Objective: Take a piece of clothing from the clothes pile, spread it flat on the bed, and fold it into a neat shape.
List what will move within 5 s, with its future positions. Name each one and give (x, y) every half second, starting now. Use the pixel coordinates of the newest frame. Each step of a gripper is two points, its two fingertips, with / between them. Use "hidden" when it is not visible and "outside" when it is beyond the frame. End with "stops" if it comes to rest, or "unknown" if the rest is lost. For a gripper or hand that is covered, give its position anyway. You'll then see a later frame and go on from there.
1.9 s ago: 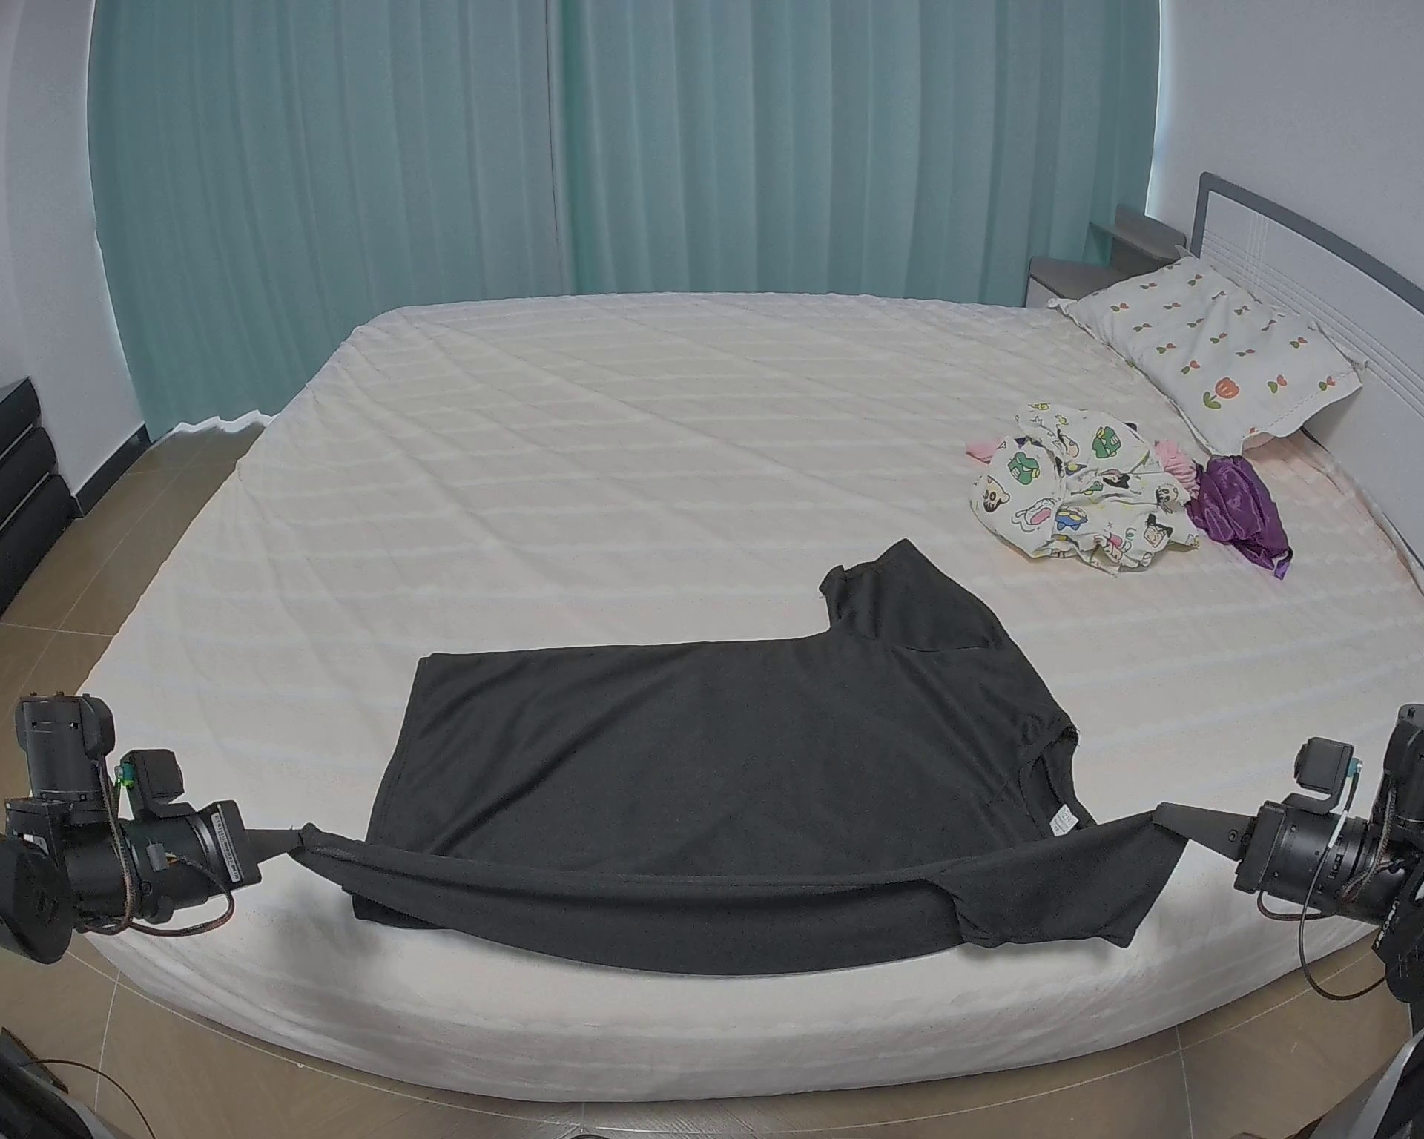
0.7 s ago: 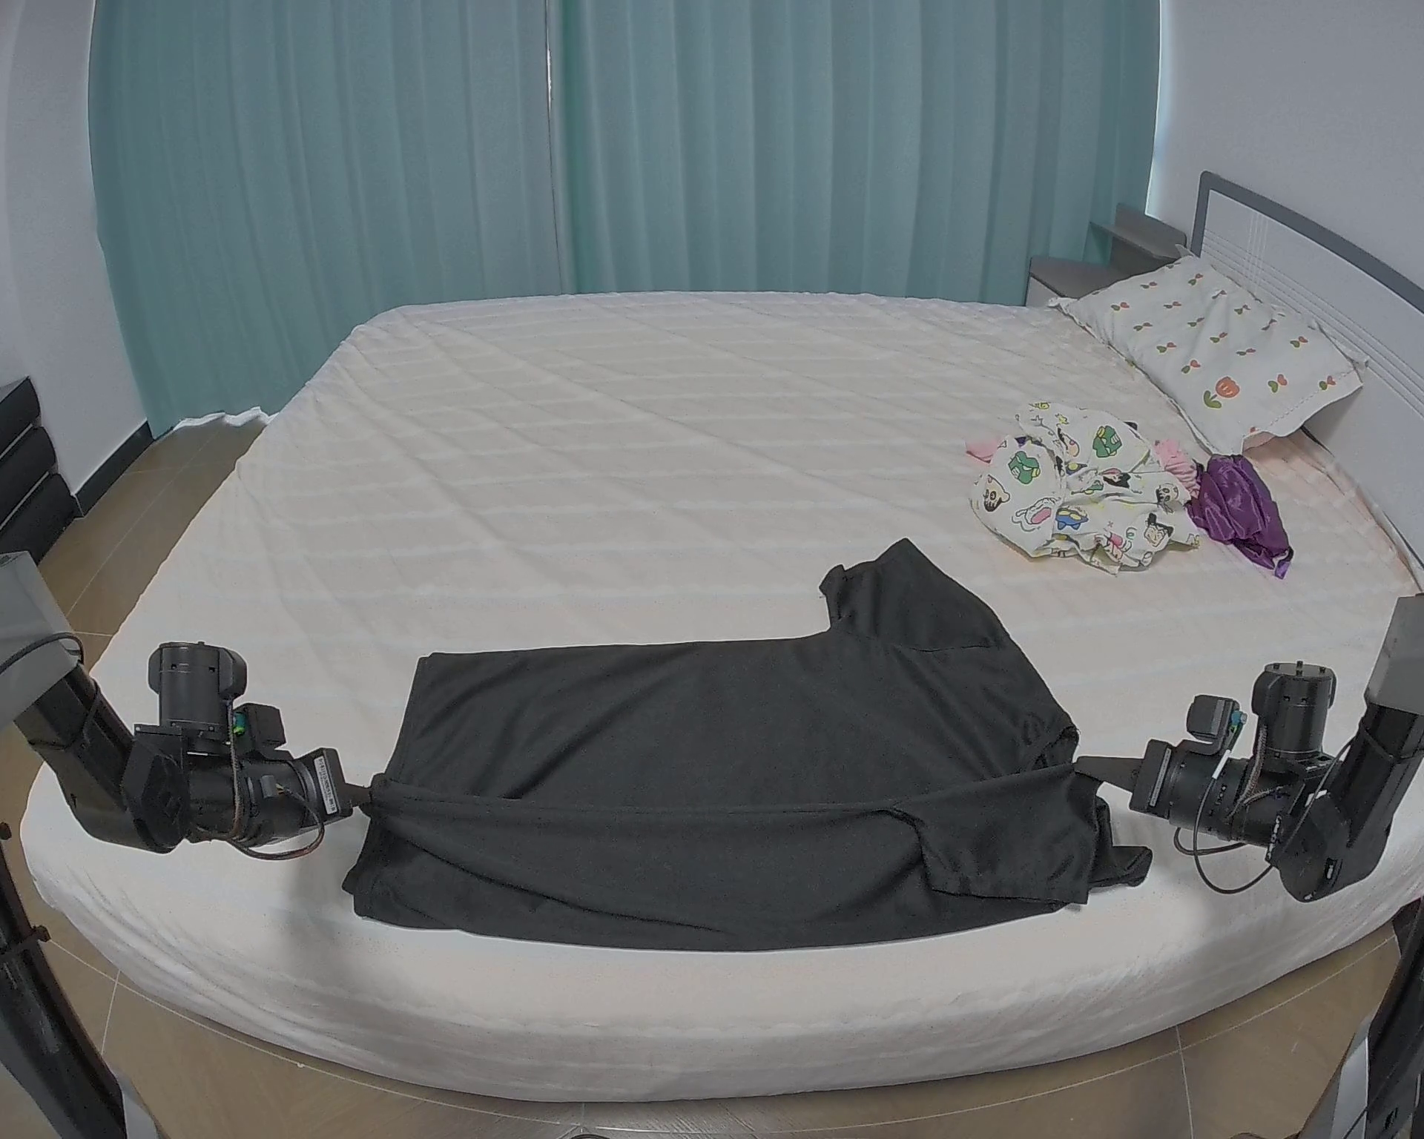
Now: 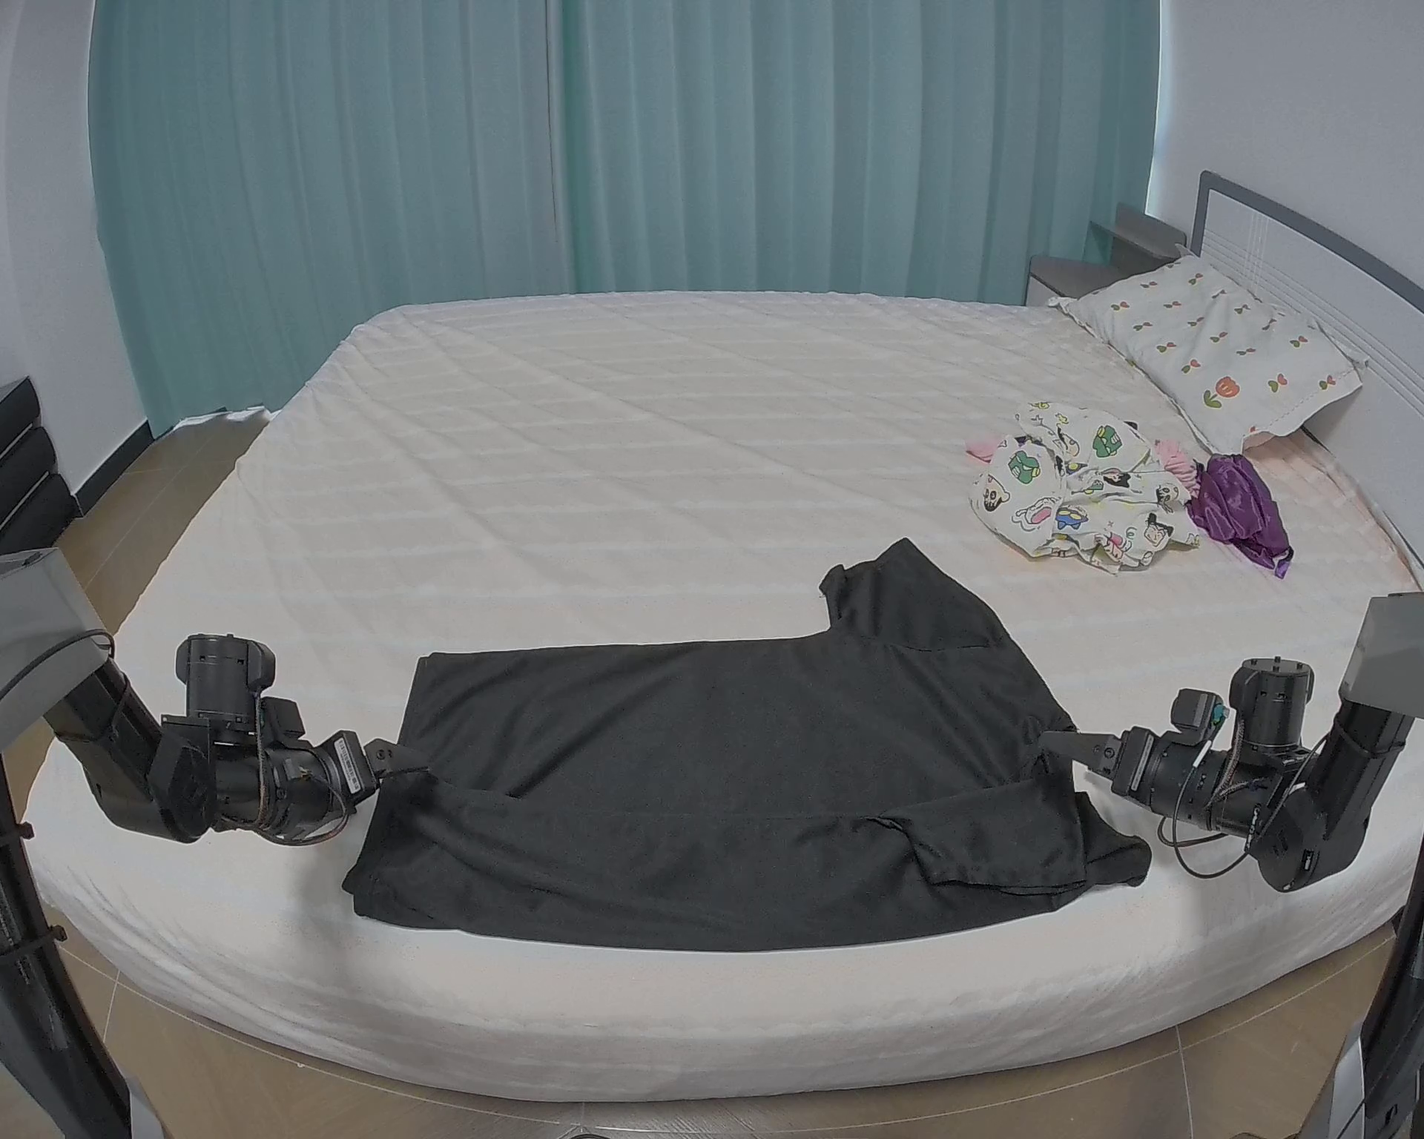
black T-shirt: (748, 781) (748, 781) (748, 781) (748, 781) (748, 781) (748, 781) (749, 819) (750, 850) (738, 849) (720, 853) (719, 857)
robot's left gripper: (354, 806)/(424, 763) (347, 848)/(409, 798) (352, 872)/(418, 838) (375, 887)/(379, 885) (349, 894)/(361, 887) (312, 854)/(363, 792) (302, 812)/(349, 744) (305, 815)/(351, 745) (312, 818)/(357, 746) (306, 786)/(352, 715) (328, 710)/(385, 661)
robot's right gripper: (1048, 733)/(1094, 757) (1085, 710)/(1125, 769) (1086, 742)/(1124, 800) stops

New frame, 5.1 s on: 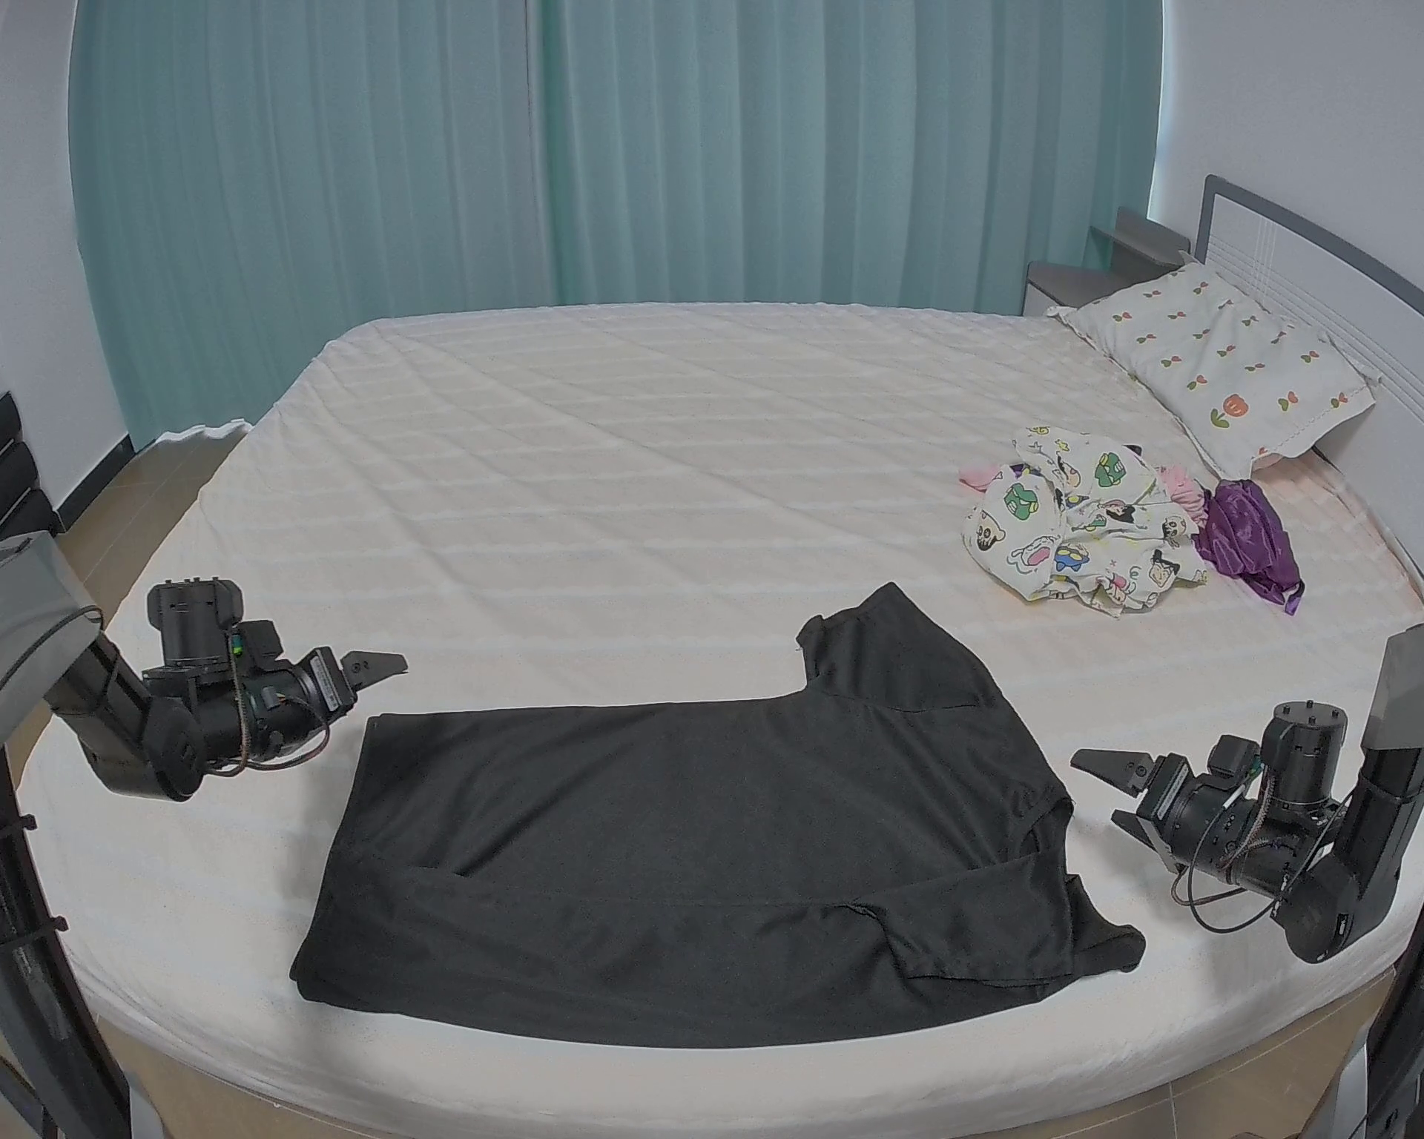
black T-shirt: (719, 857) (719, 857) (719, 857) (719, 855) (719, 854) (719, 854) (717, 852) (713, 844) (711, 840) (709, 870) (711, 905)
robot's left gripper: (345, 708)/(405, 664) (374, 718)/(444, 685) (373, 722)/(434, 695) (388, 704)/(393, 702) (386, 697)/(391, 695) (395, 696)/(399, 694) (390, 695)/(395, 692) (362, 679)/(367, 677) (352, 669)/(356, 667) (339, 713)/(344, 711) (332, 800)/(337, 799)
robot's right gripper: (1080, 751)/(1117, 808) (1077, 755)/(1114, 811) (1075, 751)/(1113, 808) (1021, 681)/(1065, 737) (956, 625)/(1020, 665) (922, 623)/(988, 659) (957, 632)/(960, 634) (991, 600)/(994, 603) (1024, 607)/(1027, 610) (1054, 677)/(1057, 680) (1060, 783)/(1063, 786)

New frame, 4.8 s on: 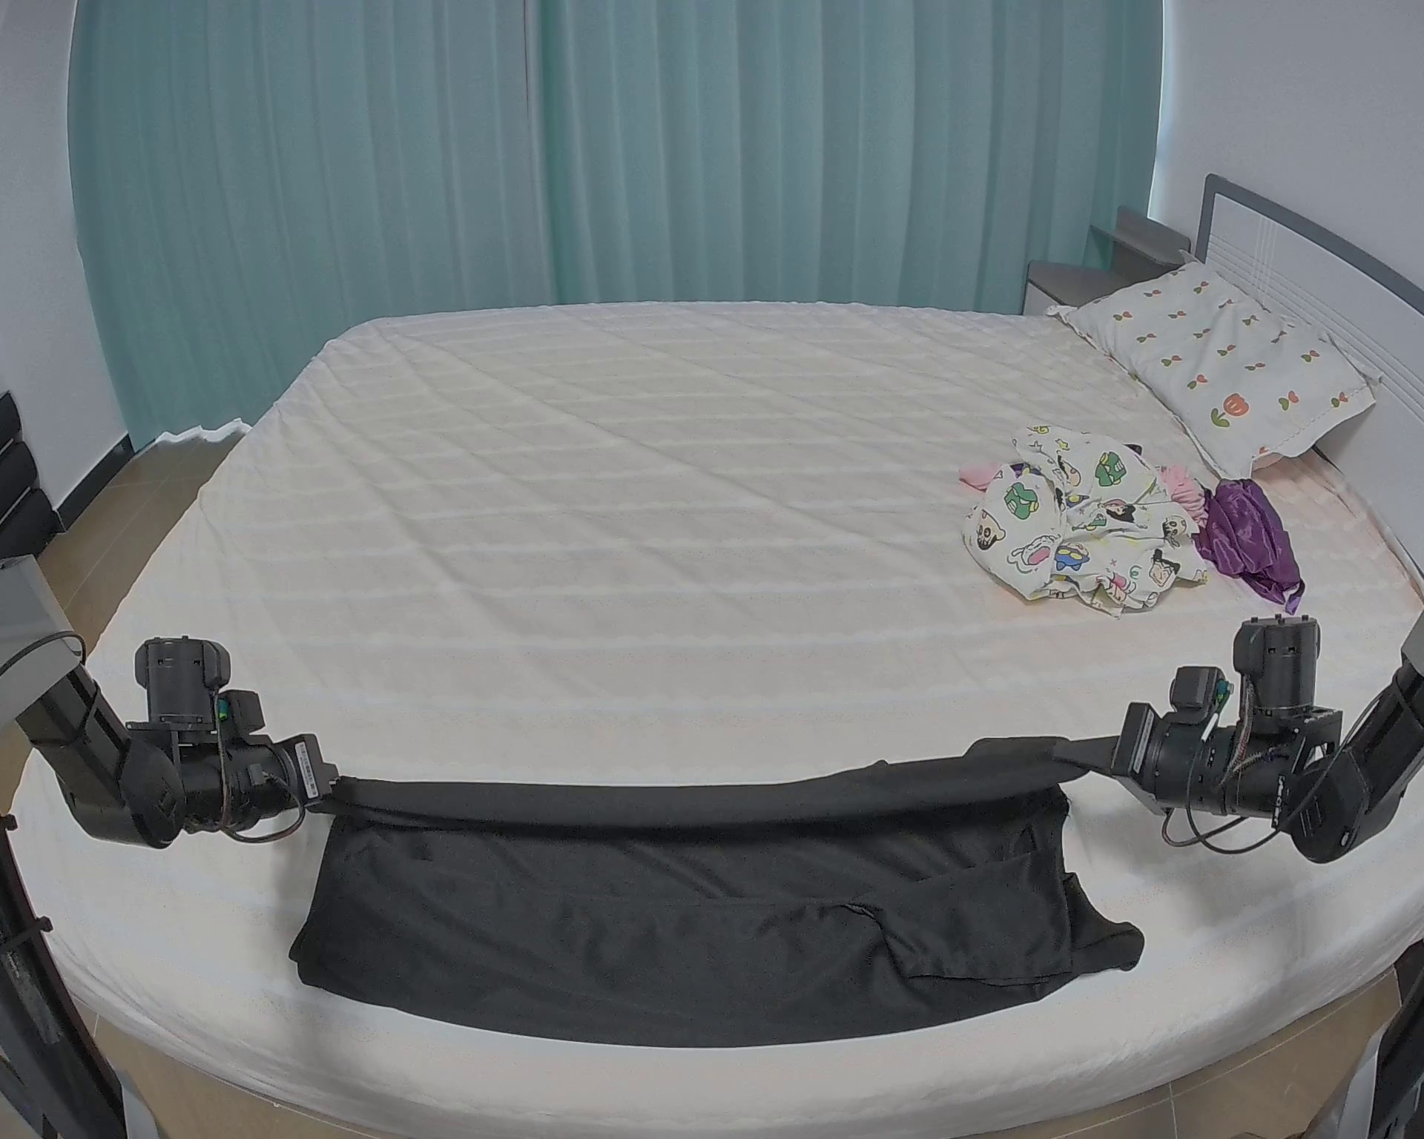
robot's left gripper: (329, 772)/(334, 770) (336, 827)/(343, 825) (311, 847)/(381, 815) (295, 789)/(337, 712) (302, 798)/(344, 722) (303, 802)/(346, 725) (315, 816)/(359, 741) (316, 794)/(361, 719) (330, 793)/(408, 755) (280, 833)/(371, 825) (237, 846)/(321, 829)
robot's right gripper: (1063, 740)/(1067, 742) (1050, 814)/(1056, 819) (1030, 776)/(1081, 818) (1012, 762)/(1068, 810) (1006, 770)/(1041, 800) (1038, 764)/(1041, 767) (1048, 756)/(1050, 759) (1040, 739)/(1082, 797) (1044, 764)/(1085, 819) (1042, 783)/(1083, 836) (1040, 790)/(1081, 843)

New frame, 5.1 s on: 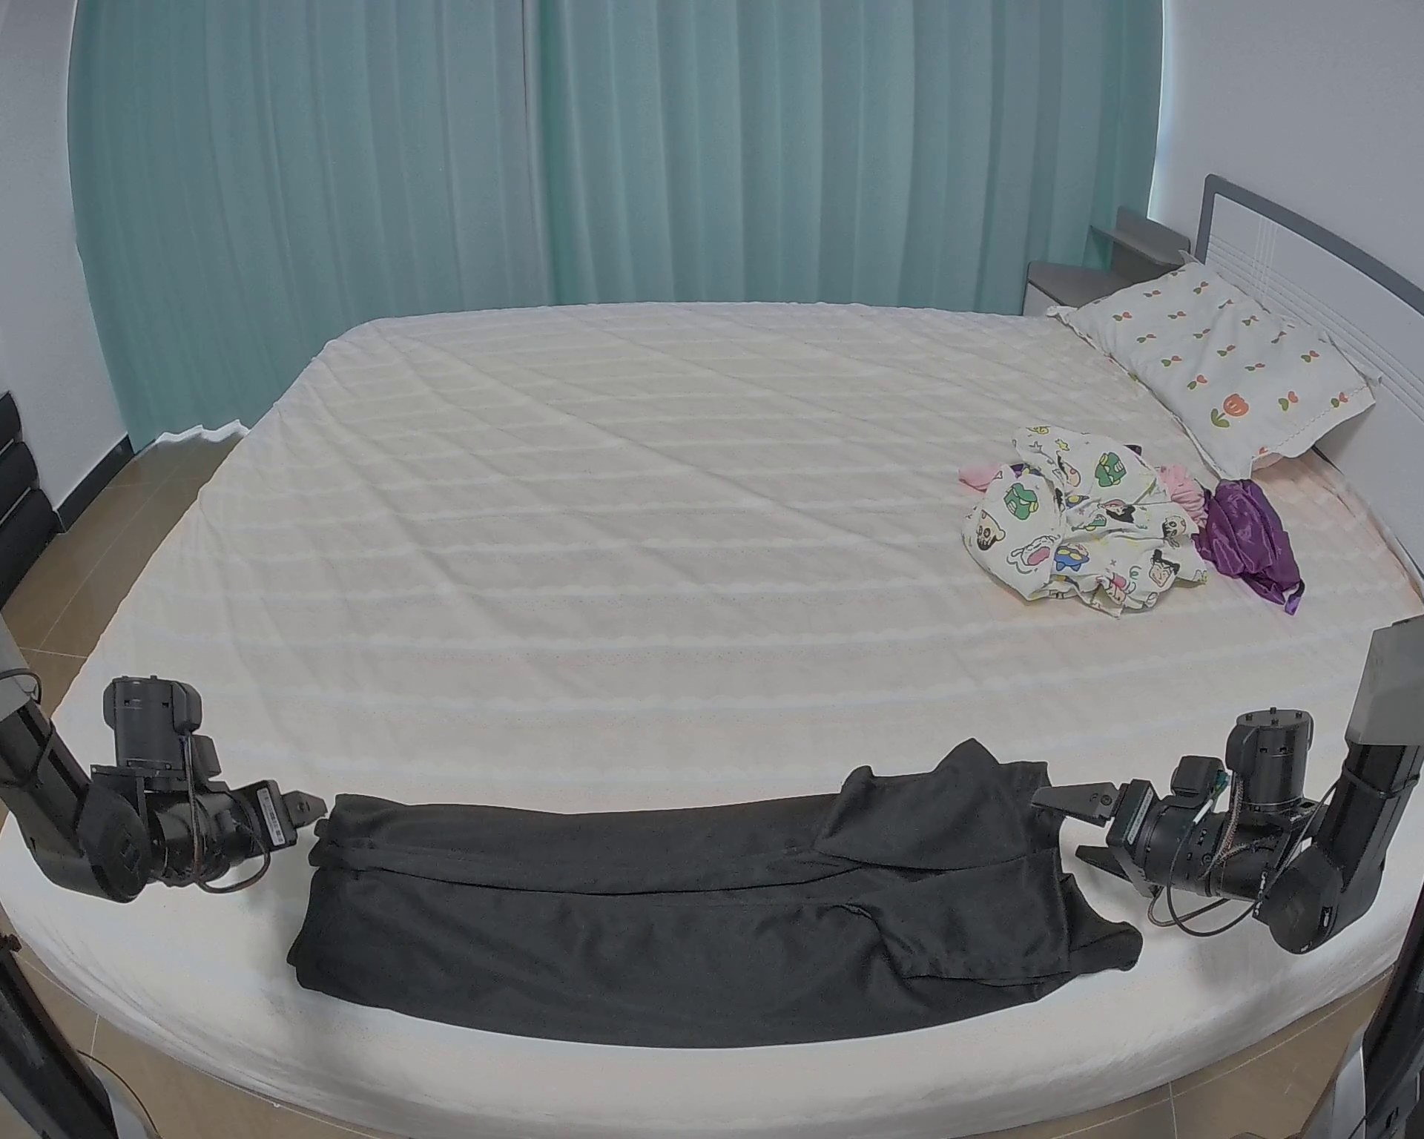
robot's left gripper: (240, 833)/(321, 809) (297, 777)/(362, 727) (335, 807)/(402, 761) (364, 792)/(368, 789) (345, 747)/(348, 744) stops
robot's right gripper: (1040, 790)/(1081, 843) (1040, 792)/(1081, 845) (1041, 793)/(1082, 846) (1040, 794)/(1081, 847) (1033, 765)/(1069, 823) (1013, 749)/(1051, 804) (1011, 718)/(1047, 774) (1045, 708)/(1079, 767) (1013, 724)/(1049, 779) (1011, 732)/(1033, 766) (1045, 706)/(1046, 709)

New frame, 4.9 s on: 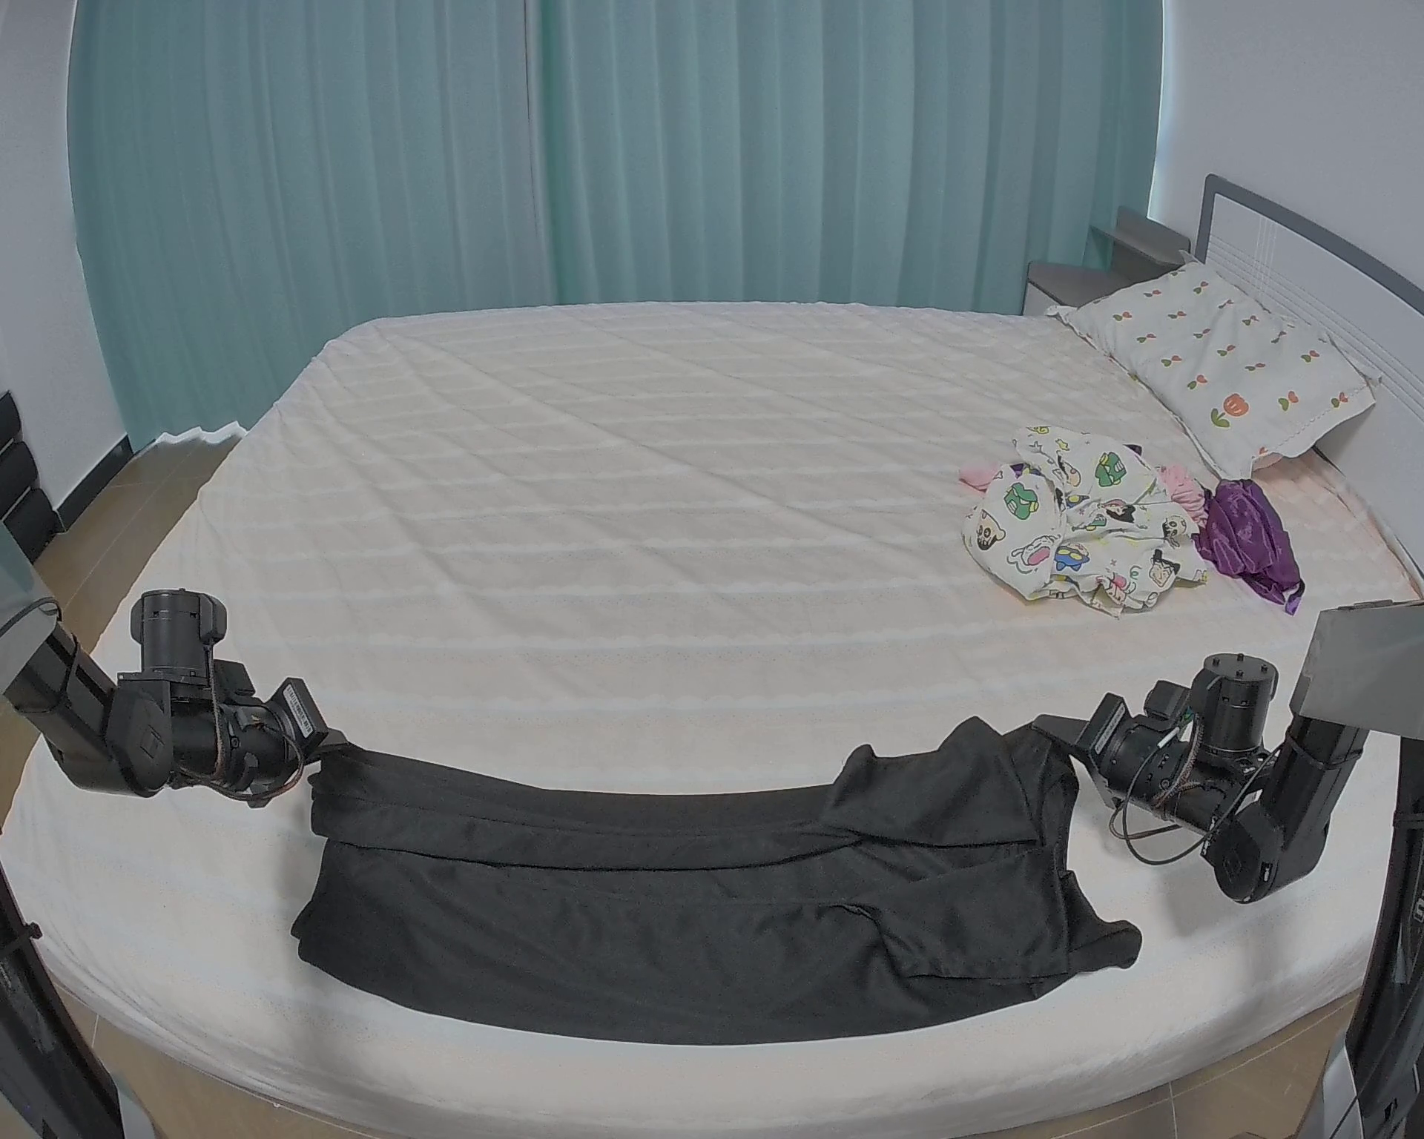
robot's left gripper: (341, 744)/(344, 740) (333, 765)/(367, 726) (302, 759)/(363, 700) (321, 788)/(394, 780) (334, 806)/(395, 806) (340, 809)/(344, 809) (338, 783)/(342, 781) (342, 769)/(346, 767) stops
robot's right gripper: (1042, 715)/(1044, 718) (1038, 707)/(1051, 731) (1051, 702)/(1083, 765) (1046, 725)/(1079, 785) (1040, 739)/(1074, 798) (1041, 725)/(1075, 785) (971, 757)/(1028, 821) (926, 754)/(987, 825) (927, 779)/(992, 847) (943, 789)/(987, 834) (972, 805)/(975, 809)

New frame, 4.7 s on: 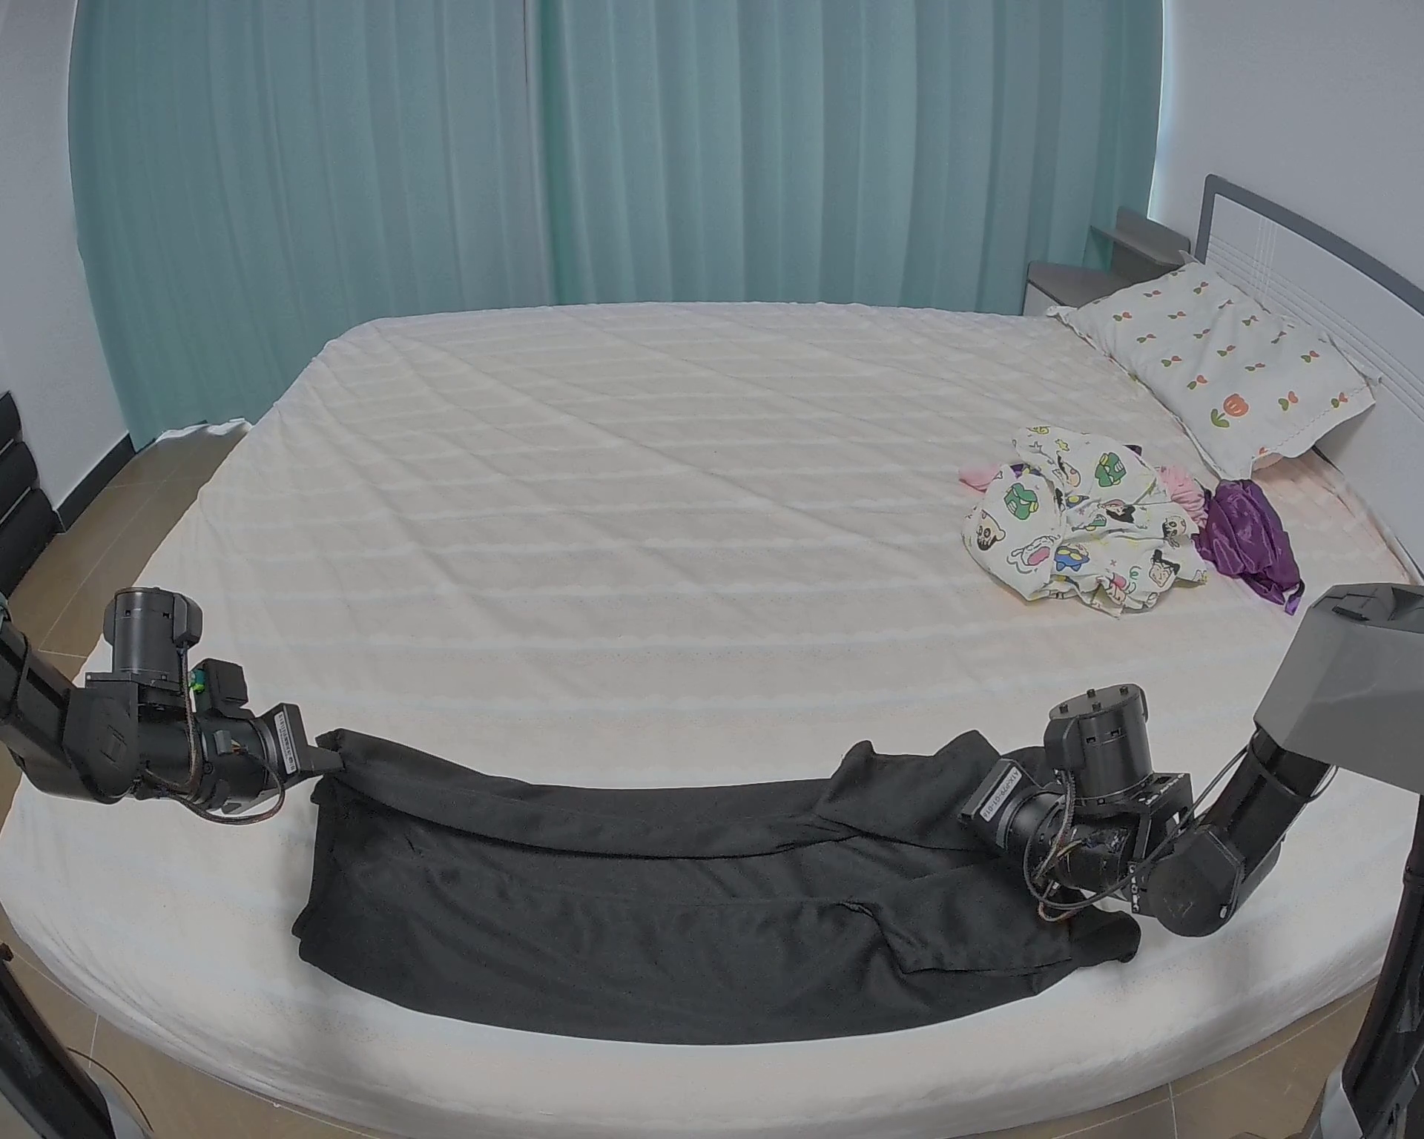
black T-shirt: (710, 897) (710, 897) (710, 897) (710, 897) (709, 896) (708, 894) (712, 897) (712, 899) (714, 864) (713, 842) (712, 836)
robot's left gripper: (336, 765)/(340, 763) (336, 764)/(340, 762) (336, 764)/(340, 762) (336, 764)/(340, 762) (335, 754)/(339, 752) (335, 751)/(339, 749) (330, 768)/(346, 759) (279, 813)/(348, 777) (292, 888)/(357, 848) (305, 880)/(360, 821) (331, 901)/(383, 855)
robot's right gripper: (967, 805)/(971, 810) (970, 808)/(977, 816) (937, 768)/(998, 841) (968, 806)/(973, 811) (980, 781)/(983, 785) (1023, 766)/(1026, 770) (1027, 765)/(1048, 792) (1020, 768)/(1072, 836) (1039, 780)/(1085, 849) stops

